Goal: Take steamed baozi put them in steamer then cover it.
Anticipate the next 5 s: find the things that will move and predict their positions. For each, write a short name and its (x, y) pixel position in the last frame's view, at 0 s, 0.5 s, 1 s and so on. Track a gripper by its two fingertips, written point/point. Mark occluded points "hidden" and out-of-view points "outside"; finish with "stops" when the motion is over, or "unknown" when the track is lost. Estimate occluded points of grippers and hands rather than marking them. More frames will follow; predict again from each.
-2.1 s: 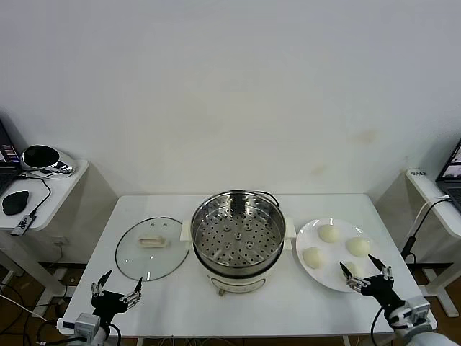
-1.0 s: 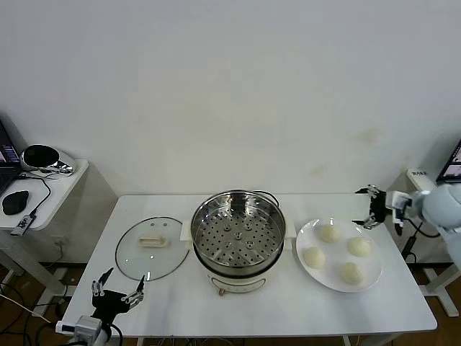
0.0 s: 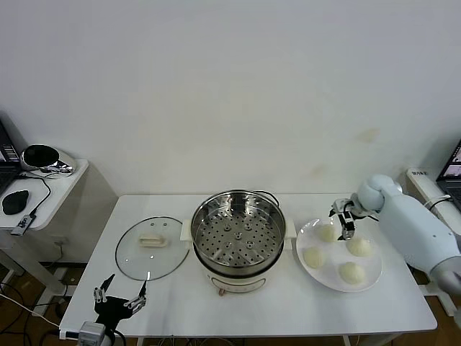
white steamed baozi: (329, 233) (329, 233) (330, 232) (330, 221) (307, 191) (271, 179) (252, 192) (237, 205) (234, 214) stops
robot's left gripper: (115, 274)/(146, 281) (116, 276)/(147, 282) (116, 277)/(147, 284) (118, 277)/(149, 283) (115, 275)/(146, 281) (108, 277)/(140, 283) (104, 277)/(136, 283) (104, 280)/(137, 285) (105, 281)/(136, 287) (106, 281)/(138, 286) (111, 277)/(143, 283)
robot's right gripper: (332, 220)/(339, 242) (328, 223)/(334, 245) (330, 226)/(335, 242) (332, 210)/(335, 225) (299, 172)/(304, 187) (243, 175)/(257, 187) (233, 195)/(250, 201) (230, 208)/(247, 212) (228, 214)/(245, 219) (224, 202)/(248, 211) (253, 167)/(273, 187)

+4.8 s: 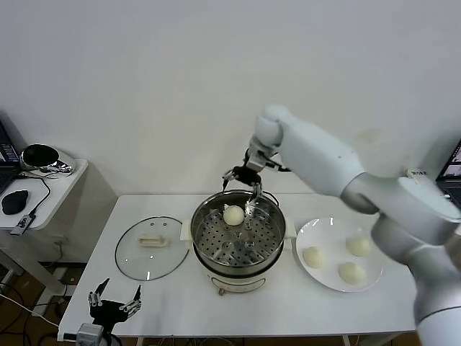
white steamed baozi: (313, 257) (313, 257) (313, 257) (313, 257) (313, 257) (313, 257) (313, 256) (313, 236) (312, 208) (262, 200) (228, 219)
robot's left gripper: (109, 279)/(141, 285) (115, 275)/(146, 281) (117, 279)/(149, 286) (118, 283)/(149, 290) (120, 285)/(150, 292) (123, 288)/(152, 295) (124, 289)/(154, 296) (124, 286)/(154, 292) (119, 276)/(150, 283) (112, 265)/(145, 272) (112, 260)/(145, 267)
robot's right gripper: (231, 181)/(255, 195) (300, 173)/(312, 198) (324, 209)/(331, 234) (320, 234)/(326, 259) (316, 244)/(322, 268) (312, 244)/(318, 268) (314, 247)/(318, 266) (319, 236)/(322, 252) (308, 196)/(311, 213) (256, 197)/(259, 214) (227, 216)/(229, 232)

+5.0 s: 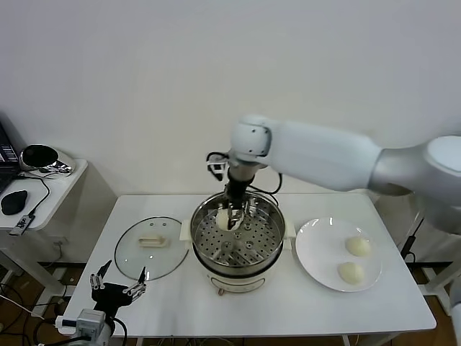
white steamed baozi: (228, 219) (217, 229) (210, 235) stops
white steamed baozi: (352, 272) (352, 272) (352, 272) (352, 272) (352, 272) (352, 272) (352, 272) (352, 272) (352, 272) (354, 267) (318, 245)
robot's left gripper: (112, 260)/(145, 267) (113, 259)/(146, 265) (116, 260)/(148, 267) (121, 262)/(153, 269) (124, 270)/(155, 278) (125, 279)/(156, 286) (127, 283)/(157, 291) (127, 286)/(156, 293) (128, 287)/(157, 294) (130, 286)/(159, 293) (123, 281)/(153, 288)
robot's right gripper: (227, 216)/(229, 232) (214, 226)/(216, 241) (212, 220)/(216, 244) (251, 194)/(257, 219) (323, 205)/(331, 231) (351, 236)/(359, 262) (357, 254)/(365, 279) (352, 259)/(359, 284) (350, 263)/(357, 284) (354, 258)/(358, 274) (328, 206)/(333, 221)

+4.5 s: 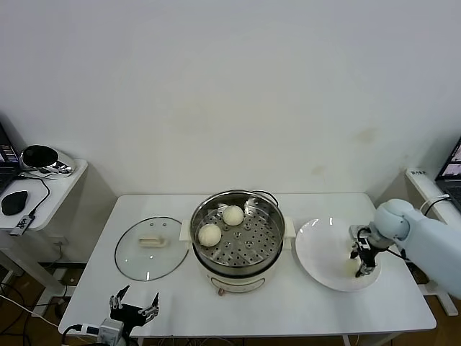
white steamed baozi: (354, 267) (318, 245) (281, 222) (248, 208) (236, 234) (232, 250) stops
robot's left gripper: (130, 286)/(159, 293) (123, 281)/(153, 288) (114, 279)/(146, 284) (113, 276)/(146, 280) (112, 275)/(145, 279) (112, 276)/(145, 281) (114, 277)/(147, 281) (117, 278)/(150, 283) (122, 274)/(154, 281) (125, 277)/(157, 283) (126, 283)/(157, 289)
robot's right gripper: (354, 258)/(358, 274) (328, 206)/(333, 221) (272, 185)/(284, 199) (239, 211)/(257, 216) (226, 238)/(245, 238) (224, 253)/(243, 251) (223, 258)/(246, 255) (225, 235)/(256, 239) (290, 202)/(309, 225) (338, 212)/(345, 237) (351, 224)/(356, 247)

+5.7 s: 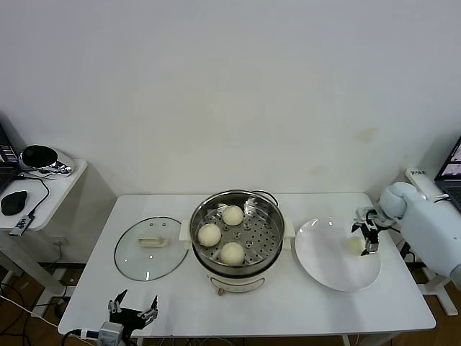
white steamed baozi: (358, 247) (358, 247) (358, 242) (352, 222) (303, 202) (256, 213) (254, 228) (257, 231) stops
robot's left gripper: (128, 289)/(157, 295) (128, 291)/(157, 297) (129, 290)/(158, 296) (129, 282)/(159, 287) (123, 274)/(154, 280) (117, 267)/(149, 272) (118, 266)/(150, 271) (120, 267)/(151, 272) (117, 263)/(149, 267) (124, 259)/(156, 261) (126, 252)/(158, 256)
robot's right gripper: (356, 234)/(364, 256) (356, 236)/(365, 258) (358, 236)/(364, 253) (349, 214)/(354, 231) (299, 190)/(304, 209) (257, 207)/(262, 227) (256, 221)/(259, 239) (259, 220)/(263, 242) (268, 200)/(270, 225) (310, 158)/(294, 181) (328, 162)/(303, 173)

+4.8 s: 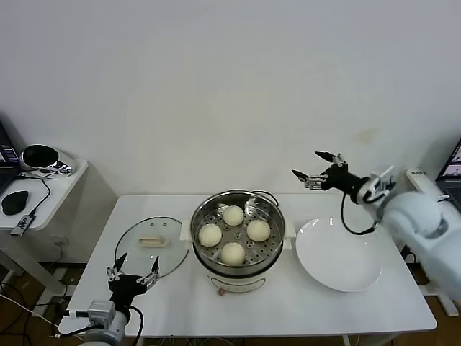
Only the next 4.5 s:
glass lid with cream handle: (152, 249) (152, 249) (152, 249) (152, 249) (152, 248) (152, 246) (152, 246) (151, 246) (148, 247) (137, 252)
robot's left gripper: (128, 254)/(160, 257) (122, 246)/(154, 253) (131, 231)/(149, 247) (147, 230)/(154, 246) (142, 226)/(146, 243) (141, 219)/(146, 236) (143, 213)/(149, 230) (143, 210)/(150, 227) (143, 219)/(145, 226) (131, 229)/(132, 231)
robot's right gripper: (318, 153)/(296, 170) (358, 204)/(333, 206) (377, 244)/(351, 240) (382, 250)/(354, 245) (380, 250)/(352, 245) (380, 254)/(352, 248) (379, 257)/(352, 251) (379, 260)/(351, 254) (379, 259)/(352, 253) (380, 246)/(352, 241)

